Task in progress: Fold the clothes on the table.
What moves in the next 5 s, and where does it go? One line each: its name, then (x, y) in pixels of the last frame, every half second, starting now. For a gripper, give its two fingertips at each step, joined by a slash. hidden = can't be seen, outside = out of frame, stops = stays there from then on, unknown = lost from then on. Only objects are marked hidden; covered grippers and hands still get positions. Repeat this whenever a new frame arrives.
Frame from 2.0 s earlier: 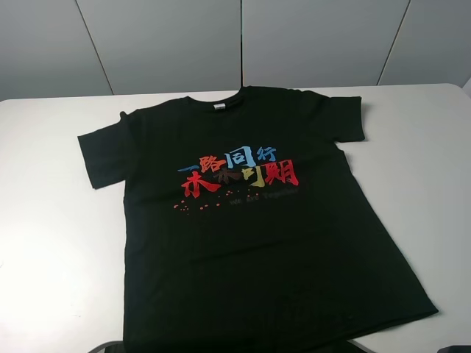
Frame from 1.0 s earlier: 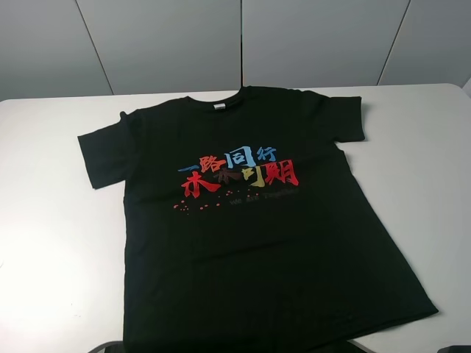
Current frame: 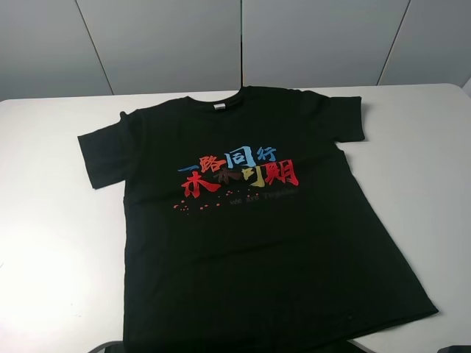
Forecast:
left gripper: outside outside outside outside outside outside (133, 213)/(134, 185) (135, 219)/(136, 190) (137, 218)/(137, 193) (135, 206)/(136, 198) (134, 205)/(135, 199)
right gripper: outside outside outside outside outside outside (340, 105)/(337, 101) (338, 108)/(335, 103) (335, 107)/(332, 102) (337, 108)/(334, 104) (325, 139)/(323, 135)

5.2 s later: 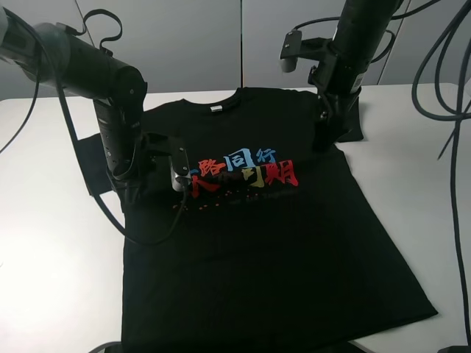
black printed T-shirt: (247, 224) (247, 224) (247, 224) (247, 224) (247, 223) (246, 221) (242, 205) (241, 168) (244, 98) (246, 69) (245, 83)
left gripper: (133, 204)/(134, 200) (133, 204)/(134, 200) (133, 204)/(134, 200) (133, 204)/(134, 200) (133, 204)/(134, 200) (134, 204)/(134, 199) (133, 179)/(133, 174) (127, 123)/(128, 118) (108, 36)/(108, 34) (82, 0)/(82, 0) (72, 18)/(73, 17)
right gripper: (320, 152)/(318, 148) (326, 170)/(326, 156) (338, 177)/(335, 154) (341, 184)/(336, 160) (339, 175)/(336, 161) (337, 163)/(335, 159) (334, 130)/(333, 126) (346, 81)/(344, 77) (383, 22)/(382, 20) outside outside

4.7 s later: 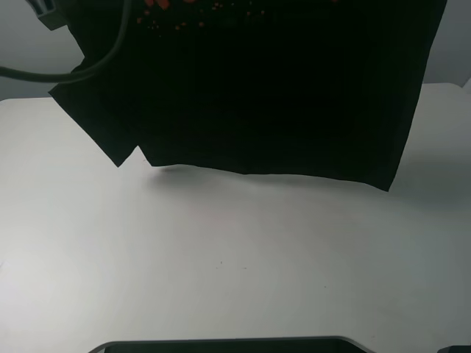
black printed T-shirt: (248, 72) (242, 92) (236, 113) (230, 133) (233, 165) (228, 160) (227, 161) (226, 163) (226, 163) (227, 168) (227, 170)
left gripper: (70, 0)/(71, 0) (73, 32)/(74, 30) (77, 63)/(78, 60) (79, 94)/(80, 89) (66, 145)/(66, 140) (80, 134)/(81, 130) (102, 142)/(102, 138) (123, 150)/(123, 146) (136, 157)/(130, 146) (143, 155)/(127, 140) (142, 146)/(107, 133)
right gripper: outside outside outside (387, 131)/(385, 126) (387, 176)/(385, 171) (377, 147)/(375, 142) (361, 142)/(359, 137) (345, 137)/(343, 132) (337, 141)/(337, 129) (329, 144)/(339, 130) (321, 148)/(353, 128)

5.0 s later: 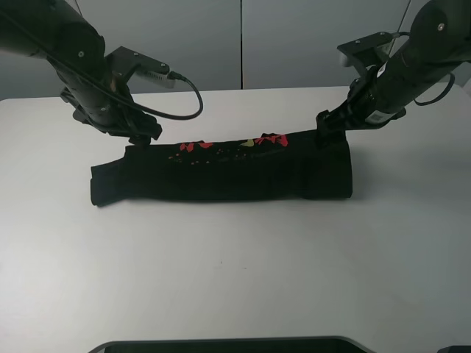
left gripper: (142, 145)/(105, 132) (123, 162)/(79, 159) (123, 185)/(85, 180) (121, 181)/(80, 177) (129, 184)/(91, 181) stops
right gripper: (320, 148)/(355, 128) (321, 146)/(370, 139) (322, 152)/(373, 145) (319, 169)/(370, 160) (322, 167)/(369, 160) (321, 169)/(369, 162) (314, 157)/(362, 152) (312, 163)/(359, 160) (313, 173)/(353, 170) (320, 173)/(338, 171) (323, 167)/(333, 166)

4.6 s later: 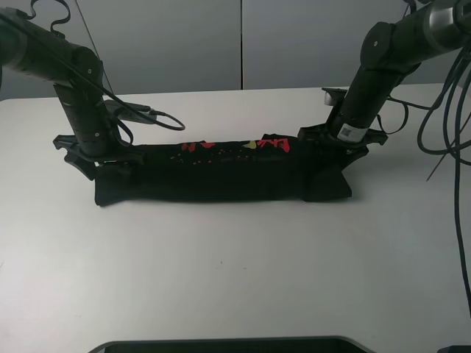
black printed T-shirt: (228, 171) (229, 170) (229, 168) (220, 161) (198, 157) (179, 166) (176, 167) (171, 169) (168, 167) (166, 167) (165, 166)
left gripper: (129, 184)/(93, 180) (129, 184)/(93, 180) (129, 184)/(93, 180) (129, 184)/(93, 180) (129, 184)/(93, 180) (129, 184)/(93, 180) (129, 184)/(93, 180) (129, 184)/(93, 180) (128, 160)/(91, 155) (127, 104)/(86, 94) (126, 89)/(85, 78)
right gripper: (322, 173)/(333, 171) (323, 165)/(332, 164) (325, 157)/(331, 157) (290, 134)/(296, 137) (233, 119)/(239, 125) (185, 142)/(190, 148) (174, 148)/(179, 154) (163, 154)/(168, 159) (159, 152)/(164, 158) (156, 150)/(163, 159) (128, 121)/(153, 136)

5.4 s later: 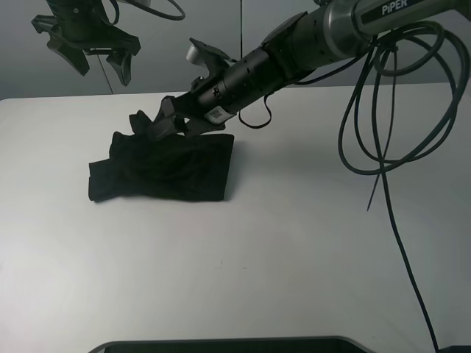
left gripper: (126, 85)/(85, 75) (127, 86)/(85, 76) (130, 87)/(89, 76) (130, 87)/(89, 77) (133, 84)/(94, 80) (132, 76)/(95, 77) (126, 67)/(88, 67) (120, 57)/(81, 56) (95, 56)/(50, 52) (22, 102)/(5, 97) outside
right gripper: (149, 135)/(185, 135) (123, 161)/(144, 150) (99, 199)/(126, 184) (93, 186)/(121, 176) (92, 172)/(120, 166) (120, 137)/(147, 138) (193, 106)/(220, 112) (266, 76)/(293, 85) (337, 62)/(359, 62) (404, 59)/(416, 59) outside

